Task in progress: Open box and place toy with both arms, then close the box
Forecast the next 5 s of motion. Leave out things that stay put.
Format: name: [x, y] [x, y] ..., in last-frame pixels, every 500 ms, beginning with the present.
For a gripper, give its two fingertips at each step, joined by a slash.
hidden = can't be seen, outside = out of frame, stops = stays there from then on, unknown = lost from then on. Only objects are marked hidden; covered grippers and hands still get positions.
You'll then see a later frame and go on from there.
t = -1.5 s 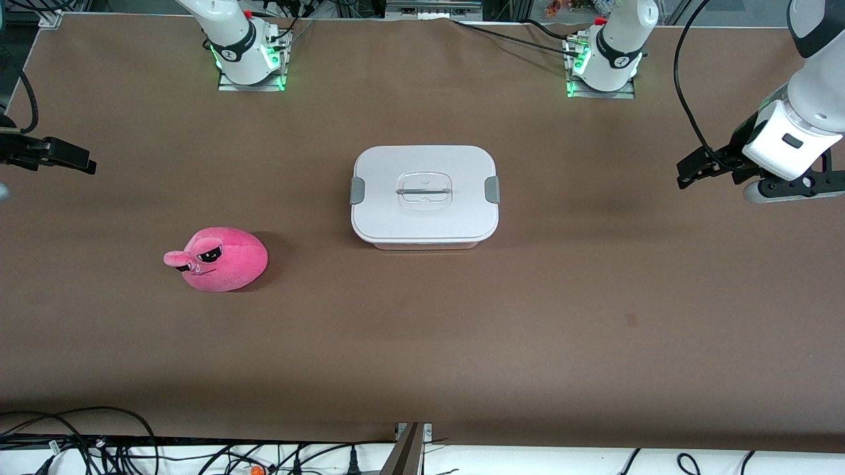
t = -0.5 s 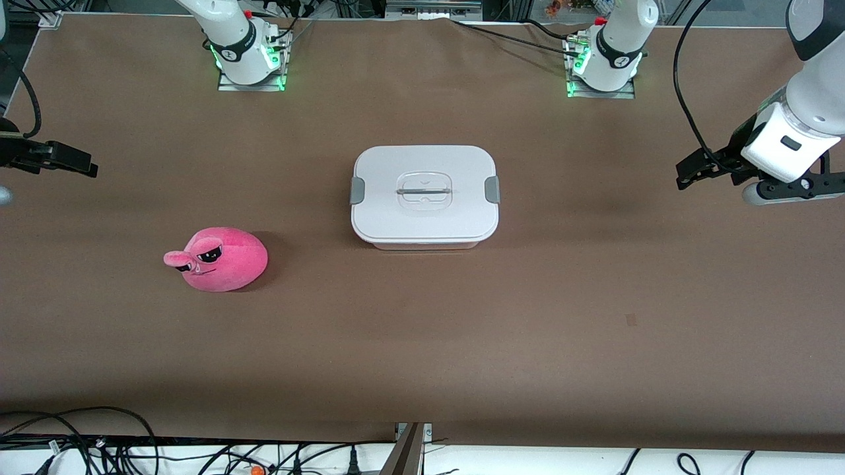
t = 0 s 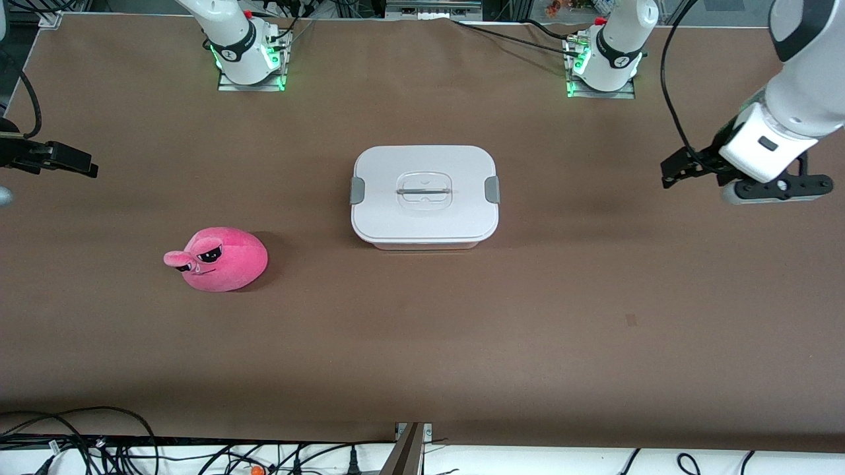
white box lid with grey clips: [424, 194] [424, 194] [424, 194] [424, 194] [424, 194] [424, 194] [426, 195] [429, 197] [485, 203] [527, 216] [559, 230]
robot's left gripper: [666, 183]/[716, 181] [588, 169]/[636, 176] [527, 156]/[564, 184] [461, 159]/[482, 197] [438, 174]/[448, 213] [429, 171]/[436, 206] [428, 184]/[430, 193] [432, 185]/[432, 188] [484, 184]/[485, 187] [537, 210]/[537, 213] [563, 225]/[563, 228]
robot's right gripper: [41, 169]/[94, 172] [43, 172]/[95, 176] [41, 174]/[94, 177] [44, 176]/[97, 179] [49, 178]/[101, 181] [59, 181]/[112, 182] [62, 182]/[114, 183] [78, 198]/[127, 198] [126, 217]/[170, 213] [151, 226]/[191, 215] [170, 234]/[207, 222]

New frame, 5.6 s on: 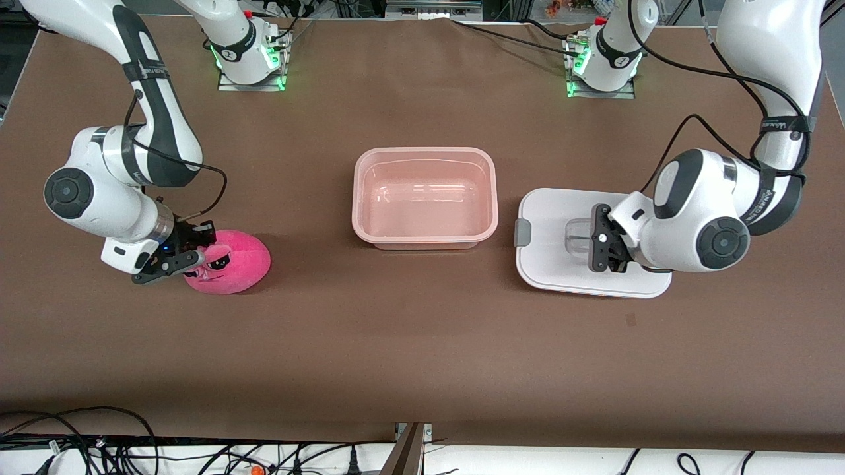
white box lid with grey clips: [594, 243] [603, 245] [607, 247] [607, 247] [607, 247] [607, 247] [607, 247] [607, 247] [588, 240] [525, 209] [463, 185]
pink plush toy: [224, 261] [230, 268] [271, 237] [306, 211] [326, 201] [345, 190] [370, 184] [410, 205] stops
robot's left gripper: [601, 238]/[600, 241] [610, 241]/[610, 244] [617, 243]/[617, 246] [615, 244]/[615, 247] [615, 244]/[615, 247] [615, 244]/[615, 247] [616, 244]/[616, 247] [616, 244]/[616, 247] [598, 237]/[597, 240] [550, 203]/[549, 207] [464, 176]/[463, 179]
robot's right gripper: [196, 251]/[211, 246] [210, 258]/[212, 257] [241, 230]/[244, 228] [309, 186]/[311, 183] [355, 169]/[356, 166] [345, 171]/[346, 168] [383, 167]/[386, 161] [393, 164]/[417, 137] [296, 192]/[339, 169] [150, 227]/[201, 218] [93, 219]/[145, 217]

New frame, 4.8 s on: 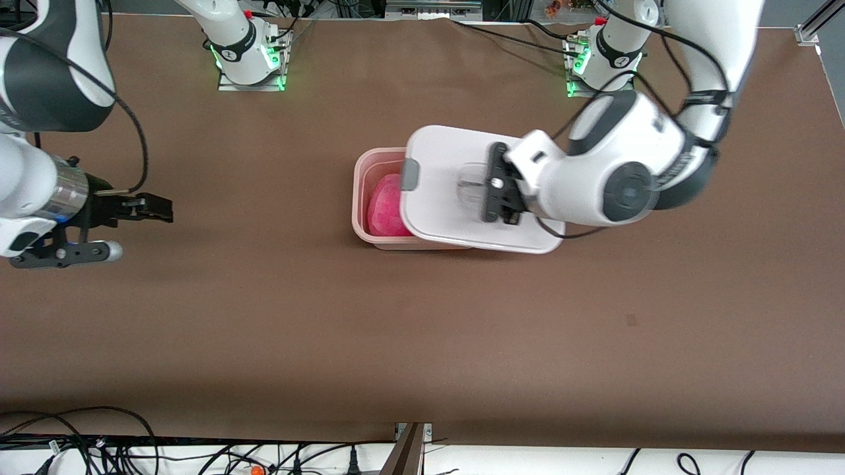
white box lid with grey clips: [483, 189] [431, 180] [423, 192] stops
robot's left gripper: [492, 185]/[492, 188] [437, 174]/[437, 177] [427, 186]/[427, 189] [430, 190]/[430, 192] [429, 187]/[429, 190] [429, 187]/[429, 190] [430, 189]/[431, 192] [434, 186]/[435, 199] [450, 173]/[456, 212] [489, 160]/[515, 198] [536, 191]/[573, 223]
robot's right gripper: [116, 221]/[166, 218] [50, 197]/[103, 201] [40, 162]/[93, 167] [32, 151]/[86, 156] [36, 152]/[89, 155] [43, 158]/[95, 161] stops

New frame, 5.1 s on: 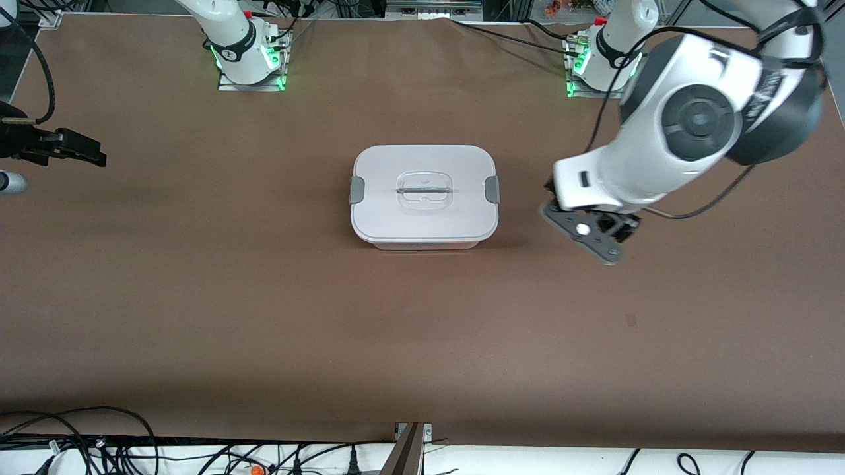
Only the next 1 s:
robot's left gripper: [557, 200]/[597, 230] [640, 179]/[694, 188] [706, 162]/[761, 160]

